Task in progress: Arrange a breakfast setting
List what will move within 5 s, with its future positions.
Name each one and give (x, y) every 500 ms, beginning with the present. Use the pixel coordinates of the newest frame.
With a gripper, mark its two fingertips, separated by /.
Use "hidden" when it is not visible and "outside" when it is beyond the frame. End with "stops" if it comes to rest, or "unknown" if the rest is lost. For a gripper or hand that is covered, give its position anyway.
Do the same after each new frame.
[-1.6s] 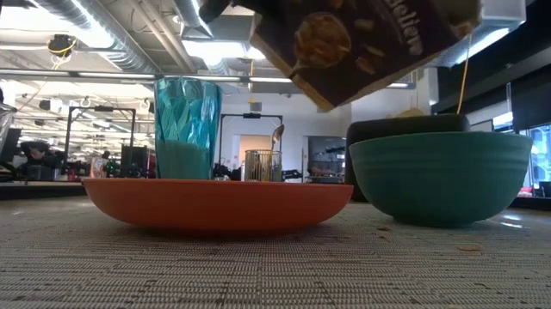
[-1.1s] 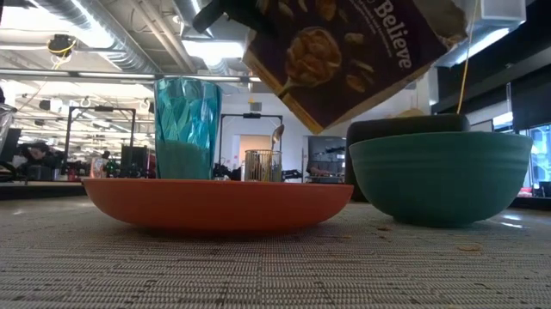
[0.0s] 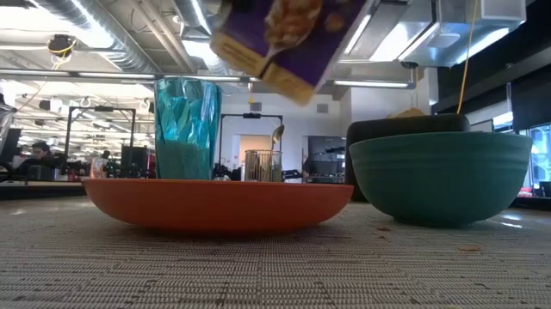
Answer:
purple cereal box: (294, 19) (250, 27) (205, 36) (212, 0) (215, 0) (223, 6) (229, 16) (200, 45) (159, 91) (164, 116) (174, 124)
robot's left gripper: (251, 10)/(251, 9) (192, 25)/(195, 23) (187, 5)/(190, 2) outside outside outside outside outside (165, 43)/(165, 43) (157, 86)/(157, 86) (158, 79)/(166, 77)

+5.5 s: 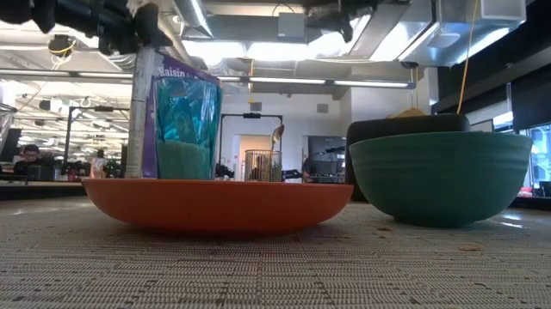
bagel slice: (408, 128) (408, 128) (408, 128) (408, 128) (401, 119) (372, 73) (337, 12) hidden hidden hidden hidden
robot's left gripper: (159, 48)/(172, 44) (169, 9)/outside (217, 4)/outside (238, 19)/(248, 3) (240, 23)/(250, 6) (272, 24)/(282, 5) (297, 22)/outside (302, 5)/outside outside outside outside
robot's right gripper: (303, 10)/(308, 28) (345, 74)/(355, 83) (393, 98)/(402, 102) (405, 118)/(413, 121) (403, 112)/(404, 112) (377, 58)/(377, 59) (346, 0)/(346, 2) outside outside outside/(329, 4) outside/(334, 16)

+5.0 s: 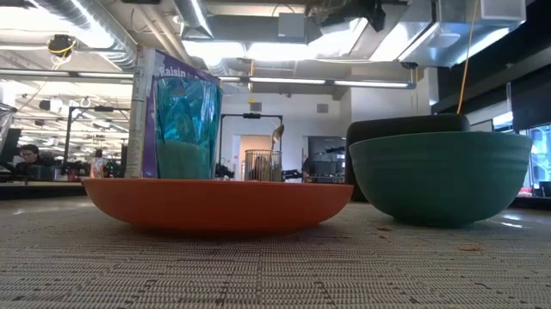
robot's left gripper: outside (178, 6)/outside (169, 119)/(181, 111) (141, 125)/(167, 112) outside outside outside outside outside outside outside
robot's right gripper: outside/(334, 16) (333, 6)/(335, 20) (340, 24)/(343, 35) (346, 32)/(348, 42) (345, 31)/(347, 41) (343, 32)/(347, 42) (337, 27)/(343, 38) (337, 27)/(343, 39) (336, 25)/(342, 38) (335, 23)/(342, 36) (334, 22)/(341, 35)

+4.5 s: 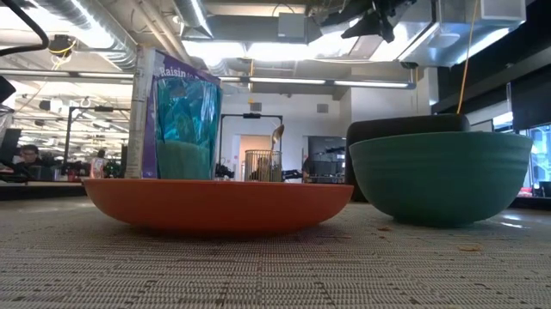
red apple: hidden hidden (43, 9) hidden hidden hidden hidden (251, 0) (256, 0) (258, 0) (263, 8)
robot's left gripper: outside outside outside outside outside outside outside outside outside outside (234, 9)/outside
robot's right gripper: (335, 23)/(342, 36) (334, 22)/(341, 35) outside/(327, 9) outside outside outside outside outside outside outside outside

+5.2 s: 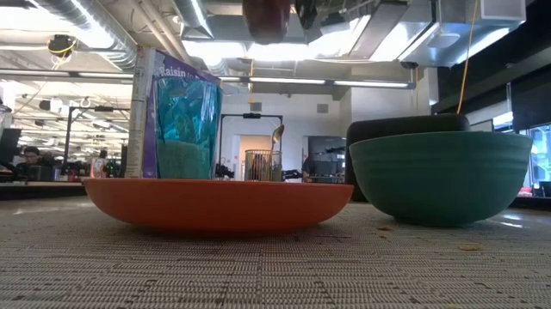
red apple: (266, 13) (273, 64) (273, 120) (279, 154) (285, 156) stops
gold spoon: (275, 153) (275, 153) hidden hidden hidden hidden hidden hidden hidden (290, 125) (296, 69)
robot's left gripper: outside outside (212, 1)/outside (208, 5)/outside (236, 49)/(254, 39) (261, 121)/(279, 116) (263, 134)/(279, 132) (266, 147)/(278, 146) (278, 145)/(280, 144) (288, 122)/(289, 122) (299, 43)/(299, 42)
robot's right gripper: outside (261, 40)/(261, 41) (250, 105)/(249, 105) (260, 126)/(260, 136) (292, 8)/(298, 29) (331, 13)/(337, 31) (332, 28)/(338, 45) (333, 29)/(338, 45) (332, 29)/(338, 44) (333, 31)/(339, 46) (328, 4)/(332, 21)

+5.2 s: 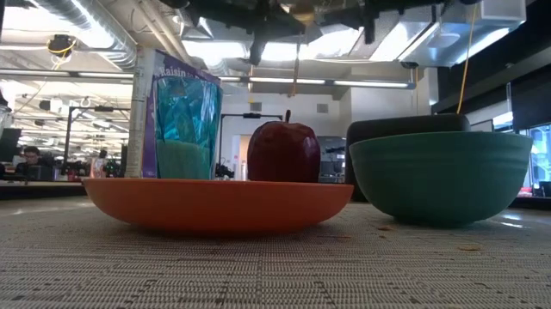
gold spoon: (299, 46) (300, 28) (297, 19) (298, 14) (294, 10) hidden hidden hidden hidden (73, 136) (77, 150)
robot's left gripper: (303, 30)/(304, 28) (305, 13)/(306, 11) (302, 8)/(302, 7) (303, 7)/(303, 6) (303, 17)/(306, 2) (294, 6)/(295, 4) outside outside (94, 63)/(97, 61) (94, 149)/(98, 147) (103, 160)/(108, 158)
robot's right gripper: outside/(323, 16) outside/(309, 8) outside (298, 1)/(298, 3) outside outside outside/(319, 4) (317, 3)/(324, 18) (317, 8)/(324, 23) (317, 19)/(324, 34) (317, 20)/(324, 33)

